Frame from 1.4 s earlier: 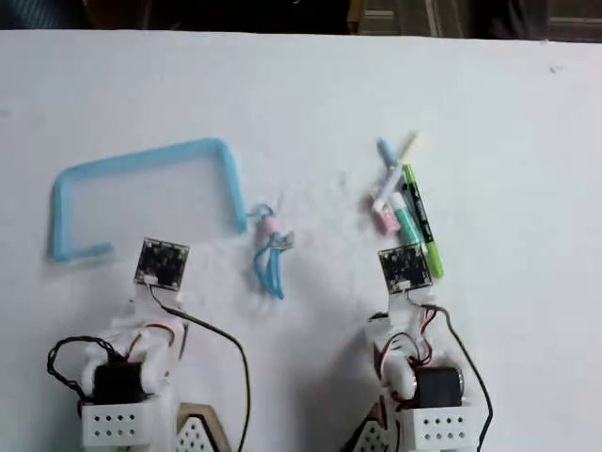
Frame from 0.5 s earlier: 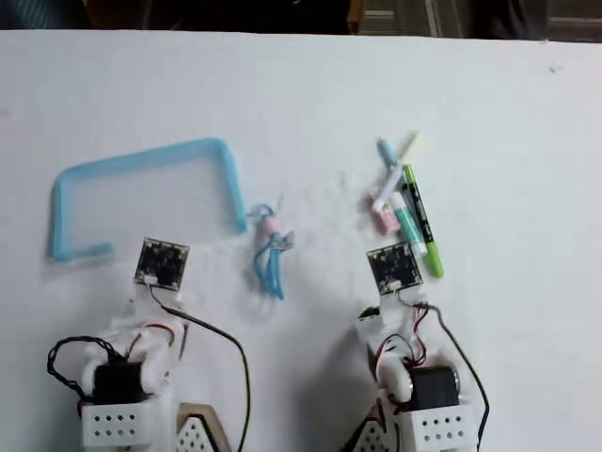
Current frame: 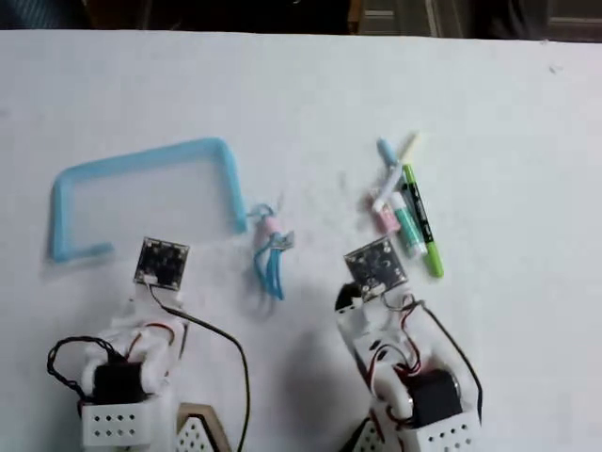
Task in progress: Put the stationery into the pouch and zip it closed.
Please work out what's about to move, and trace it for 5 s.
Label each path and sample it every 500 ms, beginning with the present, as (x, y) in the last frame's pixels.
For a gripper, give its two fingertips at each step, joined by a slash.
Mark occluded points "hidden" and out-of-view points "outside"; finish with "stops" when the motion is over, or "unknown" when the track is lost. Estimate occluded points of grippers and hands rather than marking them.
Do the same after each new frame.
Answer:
left gripper: (149, 315)/(154, 316) (146, 315)/(152, 316) (143, 314)/(149, 315) (141, 313)/(147, 314) (141, 313)/(147, 314) (141, 313)/(147, 314) (141, 313)/(147, 314) (141, 313)/(147, 314) (141, 312)/(147, 313) (138, 308)/(144, 309) (126, 293)/(132, 294)
right gripper: (349, 284)/(356, 282) (338, 281)/(345, 278) (327, 278)/(335, 275) (312, 276)/(323, 271) (283, 276)/(304, 262) (254, 276)/(285, 254) (268, 267)/(300, 248) (283, 267)/(303, 249) (290, 255)/(300, 247) (292, 214)/(299, 209) (291, 166)/(297, 161)

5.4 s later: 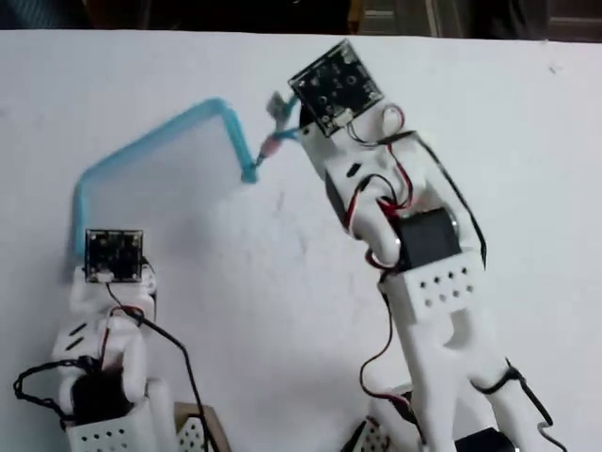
clear zip pouch with blue trim: (160, 186) (153, 221) (237, 258) (270, 276) (258, 283) (262, 280) (279, 273) (264, 270) (206, 264) (174, 260) (183, 249)
left gripper: (115, 266)/(120, 266) (99, 222)/(104, 222) (67, 229)/(73, 229) (60, 236)/(66, 236) (68, 230)/(85, 228) (116, 232)/(175, 238) (181, 231)/(275, 244) (205, 220)/(280, 227) (188, 224)/(216, 228) (167, 246)/(177, 252) (181, 235)/(191, 239)
right gripper: (302, 104)/(309, 99) (190, 83)/(198, 74) (185, 24)/(196, 21) (200, 26)/(211, 21) (226, 66)/(235, 56) (277, 134)/(284, 123) (335, 207)/(344, 196) (366, 209)/(375, 198) (371, 138)/(380, 130) (368, 92)/(378, 83) (354, 153)/(407, 119)

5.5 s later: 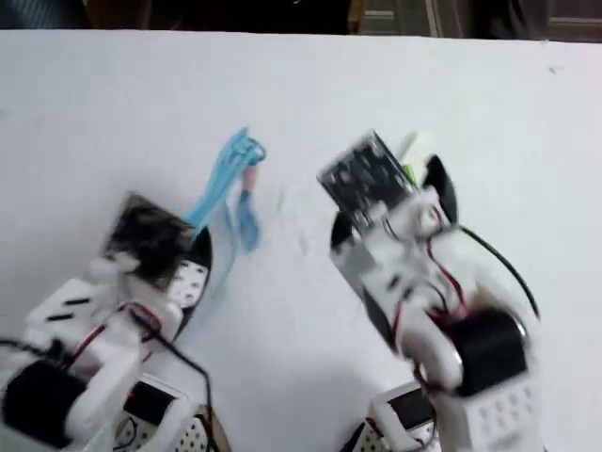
clear zip pouch with blue trim: (193, 237) (230, 239) (269, 233) (304, 201) (302, 201) (301, 201) (301, 201) (301, 202) (302, 210) stops
left gripper: (196, 224)/(206, 227) (197, 229)/(232, 250) (199, 237)/(244, 267) (203, 246)/(216, 251) (201, 207)/(236, 211) (205, 200)/(241, 203) (210, 200)/(242, 203) (215, 199)/(243, 202) (217, 196)/(243, 198) stops
right gripper: (340, 213)/(435, 155) (335, 220)/(426, 168) (330, 231)/(414, 185) (336, 250)/(405, 219) (366, 260)/(423, 237) (367, 266)/(414, 249) (359, 271)/(398, 259) (354, 281)/(384, 274) (355, 311)/(373, 305) (359, 311)/(372, 306) (365, 292)/(377, 288)

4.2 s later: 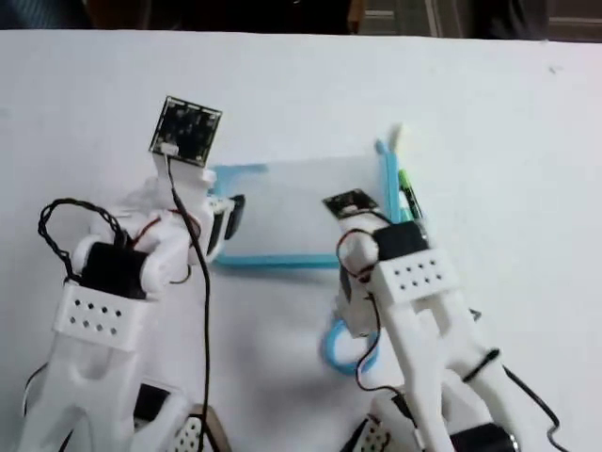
clear zip pouch with blue trim: (302, 213) (301, 213) (300, 213) (294, 200) (361, 190) (416, 208) (438, 240) (445, 255) stops
left gripper: (218, 195)/(244, 197) (218, 195)/(244, 197) (218, 195)/(244, 197) (218, 193)/(244, 195) (160, 157)/(199, 153) (161, 158)/(215, 154) (240, 117)/(299, 121) (320, 106)/(375, 115) (354, 116)/(407, 128) (261, 68)/(319, 72) (165, 54)/(221, 52)
right gripper: (356, 323)/(369, 317) (361, 303)/(374, 299) (367, 284)/(379, 280) (380, 227)/(390, 224) (412, 151)/(424, 147) (412, 173)/(422, 168) (413, 221)/(423, 218) (419, 252)/(428, 250) (435, 261)/(445, 259) (435, 262)/(445, 260) (429, 268)/(439, 266)

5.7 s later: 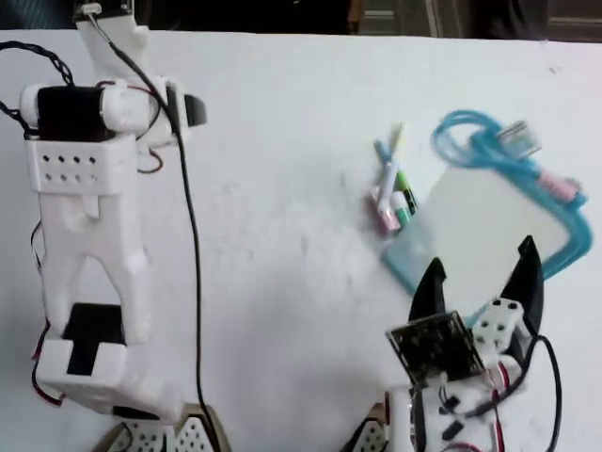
clear zip pouch with blue trim: (485, 235) (483, 224) (483, 224) (483, 224) (483, 224) (484, 224) (485, 224) (487, 223) stops
left gripper: (150, 115)/(205, 117) (150, 116)/(206, 118) (297, 143)/(346, 151) (277, 157)/(322, 166) (244, 163)/(287, 172) (242, 167)/(285, 175) (226, 163)/(269, 170) (195, 155)/(240, 159) (165, 146)/(211, 148) (170, 149)/(215, 152) (176, 152)/(221, 155)
right gripper: (437, 257)/(530, 235) (482, 277)/(585, 265) (488, 278)/(563, 285) (440, 289)/(510, 266) (416, 290)/(481, 246) (420, 283)/(455, 254) (420, 280)/(446, 255) (419, 280)/(456, 242) (417, 280)/(466, 229) (418, 264)/(460, 222) (425, 248)/(456, 219)

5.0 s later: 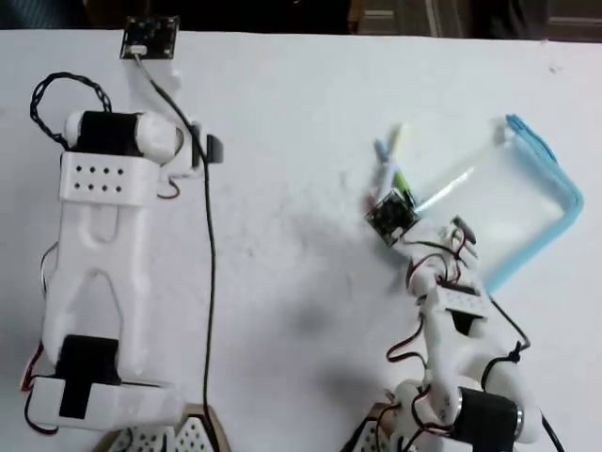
clear zip pouch with blue trim: (489, 219) (426, 207) (363, 195) (336, 245) (308, 294) (292, 324) stops
green and white glue stick: hidden hidden hidden hidden hidden (403, 232) (405, 235) (406, 240) (402, 250) (403, 250) (404, 246)
lavender pen with pale yellow cap: (391, 168) (391, 169) (391, 171) (376, 174) (361, 177) (351, 179) stops
left gripper: (176, 152)/(221, 155) (172, 145)/(218, 149) (167, 139)/(214, 142) (158, 138)/(205, 139) (149, 136)/(195, 136) (143, 139)/(189, 138) (144, 146)/(190, 147) stops
right gripper: (425, 248)/(456, 219) (379, 238)/(402, 212) (332, 229)/(347, 205) (317, 251)/(353, 212) (302, 274)/(359, 218) (302, 262)/(369, 209) (325, 198)/(385, 177) (343, 216)/(390, 205) (324, 221)/(370, 211) (334, 216)/(371, 210) (346, 218)/(360, 218)

